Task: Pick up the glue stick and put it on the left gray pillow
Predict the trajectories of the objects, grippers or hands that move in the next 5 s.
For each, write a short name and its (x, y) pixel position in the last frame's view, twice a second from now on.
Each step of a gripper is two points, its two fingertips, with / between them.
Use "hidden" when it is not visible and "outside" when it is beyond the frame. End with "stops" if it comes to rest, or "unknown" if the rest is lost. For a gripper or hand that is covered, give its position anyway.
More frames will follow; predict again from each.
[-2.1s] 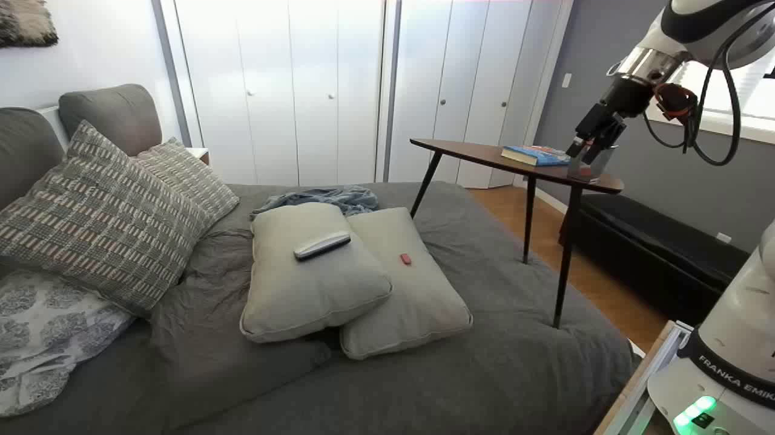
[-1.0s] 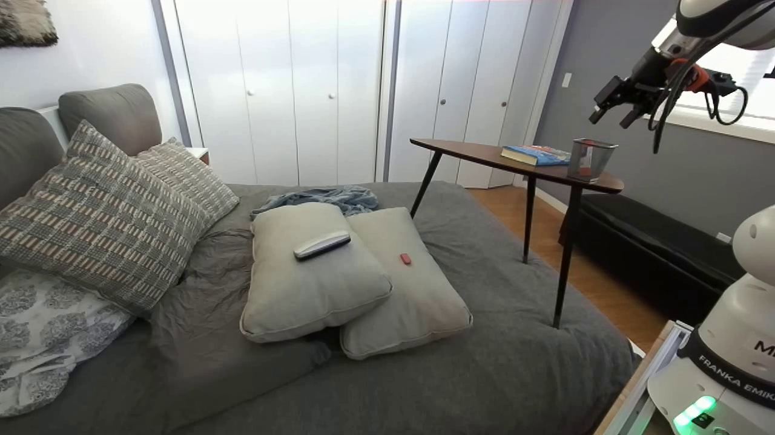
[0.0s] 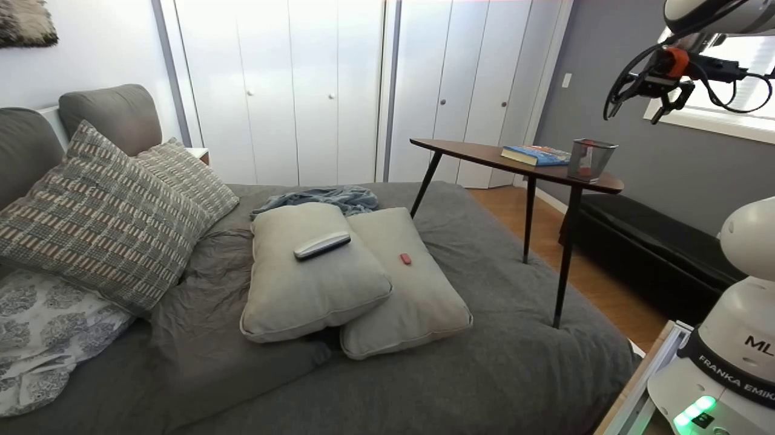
gripper: (652, 122)/(614, 116) (653, 121)/(615, 114) (653, 122)/(616, 115) (638, 126)/(608, 115) (614, 136)/(592, 125) (610, 145)/(594, 135) (611, 145)/(597, 137) (603, 145)/(591, 138) (598, 147)/(590, 142) (596, 143)/(595, 143) (598, 132)/(597, 132)

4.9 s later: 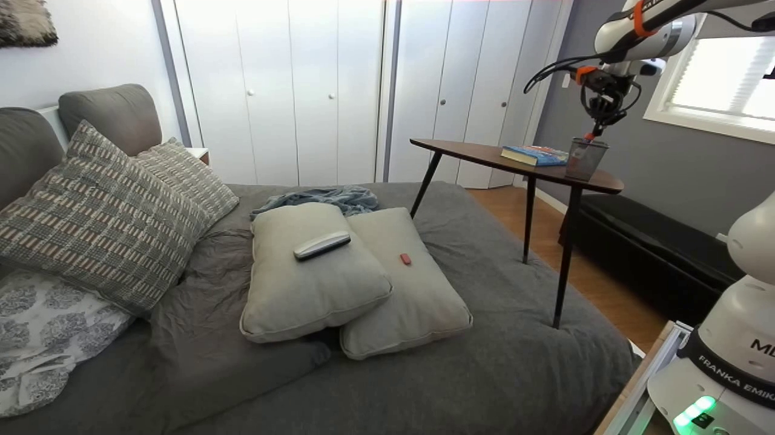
white glue stick with orange ends: (581, 152) (583, 132) (592, 97) (556, 93) (542, 94) (510, 99) (440, 124) (408, 139) (382, 151) (356, 163) (332, 177)
gripper: (597, 135)/(597, 135) (602, 116)/(602, 115) (610, 78)/(609, 77) (571, 70)/(570, 70) (562, 81)/(561, 80) (531, 87)/(531, 87) (453, 113)/(452, 113) (427, 116)/(426, 115) (412, 128)/(411, 127) (373, 160)/(373, 160) (350, 176)/(350, 175)

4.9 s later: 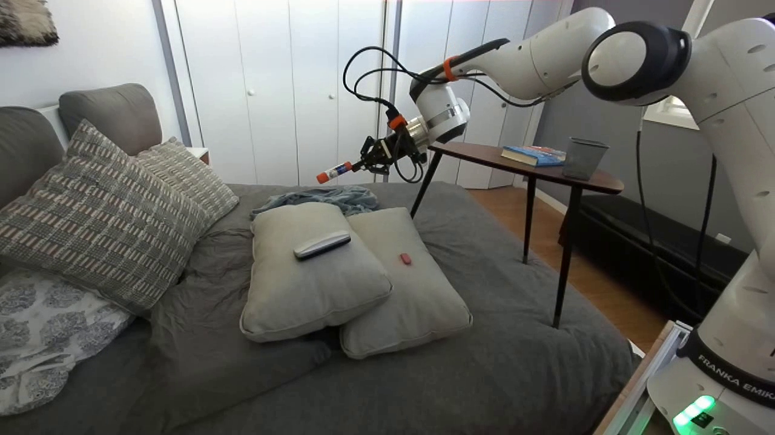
white glue stick with orange ends: (334, 172) (327, 193) (330, 204) (327, 216) (309, 225) (295, 238) (295, 238) (298, 236) (307, 230) (321, 228) (332, 226)
gripper: (354, 171)/(354, 171) (346, 194)/(345, 193) (349, 201)/(348, 200) (347, 218)/(347, 218) (328, 226)/(327, 226) (316, 237)/(316, 237) (316, 237)/(316, 236) (316, 236)/(316, 236) (328, 229)/(327, 229) (338, 231)/(337, 230) (353, 230)/(352, 229)

